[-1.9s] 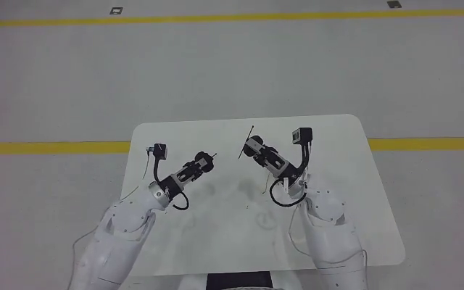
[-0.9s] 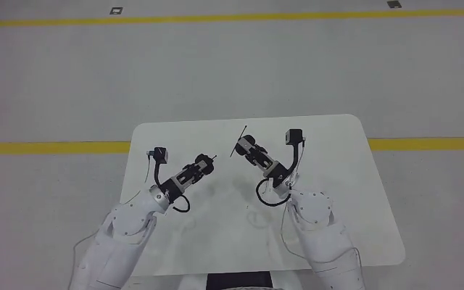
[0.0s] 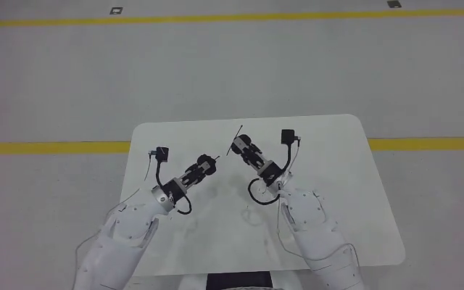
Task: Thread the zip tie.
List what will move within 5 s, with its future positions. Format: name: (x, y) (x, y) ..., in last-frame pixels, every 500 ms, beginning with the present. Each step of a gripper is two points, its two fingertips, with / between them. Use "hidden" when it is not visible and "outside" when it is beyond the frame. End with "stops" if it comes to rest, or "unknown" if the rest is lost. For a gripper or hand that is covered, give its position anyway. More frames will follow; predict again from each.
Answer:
black zip tie: (234, 140) (231, 142) (229, 143) (228, 144) (226, 146) stops
right gripper: (234, 139)/(237, 138) (231, 141)/(234, 140) (229, 143)/(232, 141) (228, 144)/(231, 142) (225, 146)/(228, 144) stops

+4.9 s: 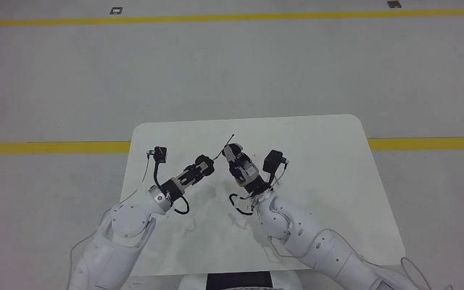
black zip tie: (225, 146) (224, 148) (223, 149) (221, 151) (220, 152) (220, 152) (225, 147) (232, 145) (230, 141) (224, 137) (223, 136)
black zip tie: (208, 163) (209, 162) (209, 162) (210, 162) (210, 162) (209, 161) (212, 159) (220, 159) (220, 158) (216, 155) (216, 154)
left gripper: (211, 162)/(213, 160) (212, 162)/(214, 160) (212, 162)/(214, 160) (213, 162)/(215, 160) (213, 162)/(215, 159) (212, 160)/(214, 158) (216, 157)/(217, 156) (223, 155)/(225, 157) (222, 153)/(224, 155) (218, 151)/(220, 153) (218, 151)/(220, 152)
right gripper: (225, 147)/(227, 145) (224, 148)/(227, 146) (223, 149)/(226, 147) (222, 150)/(225, 148) (221, 152)/(224, 150) (220, 153)/(226, 149) (226, 161)/(245, 145) (238, 170)/(265, 146) (238, 168)/(267, 143) (235, 167)/(265, 140) (230, 159)/(254, 138)

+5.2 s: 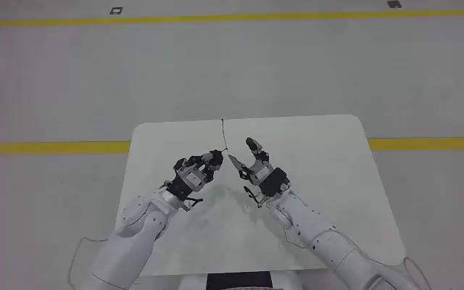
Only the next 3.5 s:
black zip tie: (224, 136) (223, 136) (220, 137) (222, 136) (225, 141) (228, 146) stops
black zip tie: (217, 154) (217, 155) (217, 154) (217, 153) (216, 148) (215, 142) (214, 138) (212, 141)
left gripper: (219, 151)/(221, 153) (219, 152)/(221, 153) (219, 152)/(221, 153) (219, 149)/(221, 151) (217, 144)/(220, 145) (216, 138)/(218, 140) (214, 135)/(216, 136) (212, 138)/(214, 140)
right gripper: (228, 154)/(247, 138) (225, 152)/(235, 144) (226, 150)/(228, 148) (228, 151)/(229, 150) (229, 152)/(231, 151) (231, 153)/(233, 153) (234, 154)/(237, 152) (240, 154)/(252, 144)

